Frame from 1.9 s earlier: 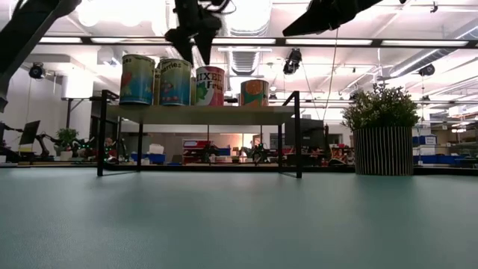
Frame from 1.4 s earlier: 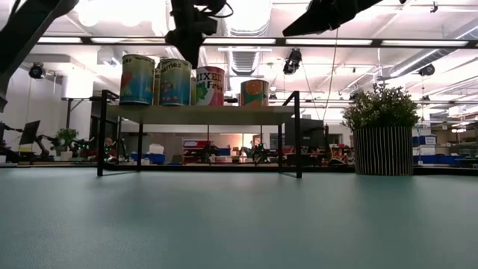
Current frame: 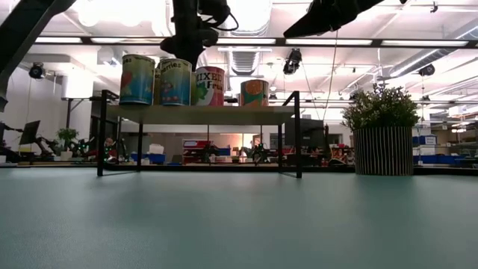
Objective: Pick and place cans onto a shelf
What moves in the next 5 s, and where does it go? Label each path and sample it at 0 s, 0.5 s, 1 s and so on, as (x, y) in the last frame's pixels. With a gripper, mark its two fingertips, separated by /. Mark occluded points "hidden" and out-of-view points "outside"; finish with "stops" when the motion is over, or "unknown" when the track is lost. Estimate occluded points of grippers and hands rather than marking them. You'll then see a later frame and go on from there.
robot's left gripper: (191, 77)/(191, 77) (191, 77)/(191, 77) (185, 72)/(185, 72) (184, 73)/(184, 73) (191, 75)/(191, 75) (185, 77)/(185, 77) (182, 76)/(182, 76) stops

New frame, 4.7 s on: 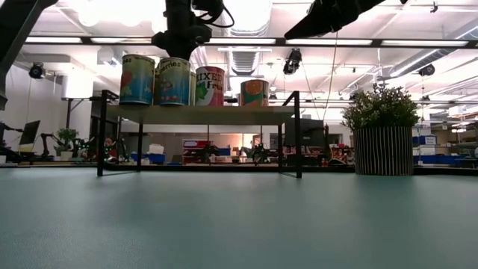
robot's left gripper: (182, 74)/(182, 74) (180, 74)/(180, 74) (179, 70)/(179, 70) (204, 21)/(204, 21) (153, 11)/(153, 11) (132, 61)/(132, 61) (133, 71)/(133, 71) (133, 75)/(133, 75) (142, 67)/(142, 67) (167, 10)/(167, 10) outside

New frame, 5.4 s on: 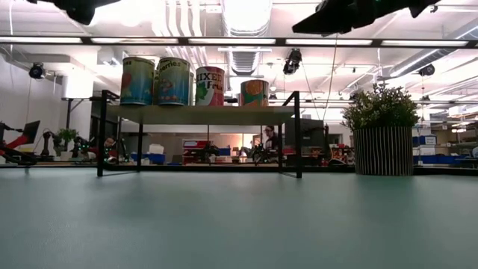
robot's left gripper: outside outside (110, 0)/(110, 0) (108, 6)/(108, 6) (102, 5)/(102, 5) (103, 9)/(103, 9) (108, 27)/(108, 27) (111, 46)/(111, 46) (113, 62)/(113, 62) stops
robot's right gripper: (294, 28)/(294, 28) (318, 32)/(318, 32) (343, 35)/(343, 35) (358, 38)/(358, 38) (370, 42)/(370, 42) (374, 46)/(374, 46) (371, 68)/(371, 68) (369, 83)/(369, 83) stops

